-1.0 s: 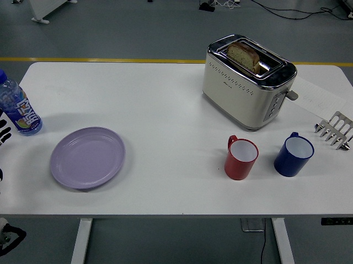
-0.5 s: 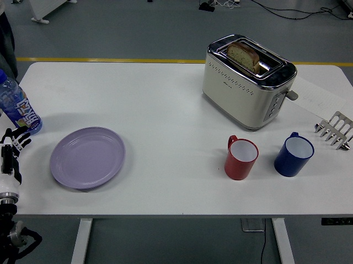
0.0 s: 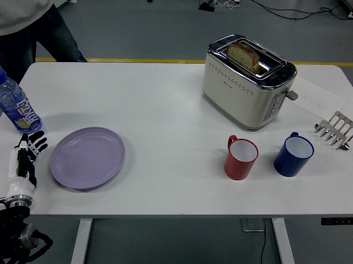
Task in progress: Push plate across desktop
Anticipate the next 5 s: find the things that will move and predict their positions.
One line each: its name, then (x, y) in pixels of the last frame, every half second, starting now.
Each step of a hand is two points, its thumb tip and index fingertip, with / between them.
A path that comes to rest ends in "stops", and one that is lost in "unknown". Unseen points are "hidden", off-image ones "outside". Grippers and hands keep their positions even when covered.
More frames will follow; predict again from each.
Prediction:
purple plate: (88, 158) (88, 158) (98, 161) (110, 163) (122, 167) (132, 172) (142, 178) (148, 180) stops
black and white robot hand: (25, 134)/(42, 133) (39, 135)/(56, 133) (53, 133)/(71, 132) (65, 133)/(83, 131) (79, 134)/(98, 133) (92, 134)/(109, 134) (104, 136)/(121, 137) (111, 137)/(129, 138) (106, 135)/(123, 136) (45, 121)/(63, 119) outside

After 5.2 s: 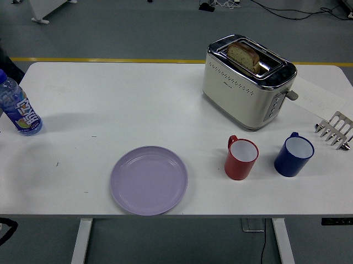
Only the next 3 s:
black and white robot hand: outside outside outside outside outside (0, 150)/(6, 126) (0, 146)/(18, 123)

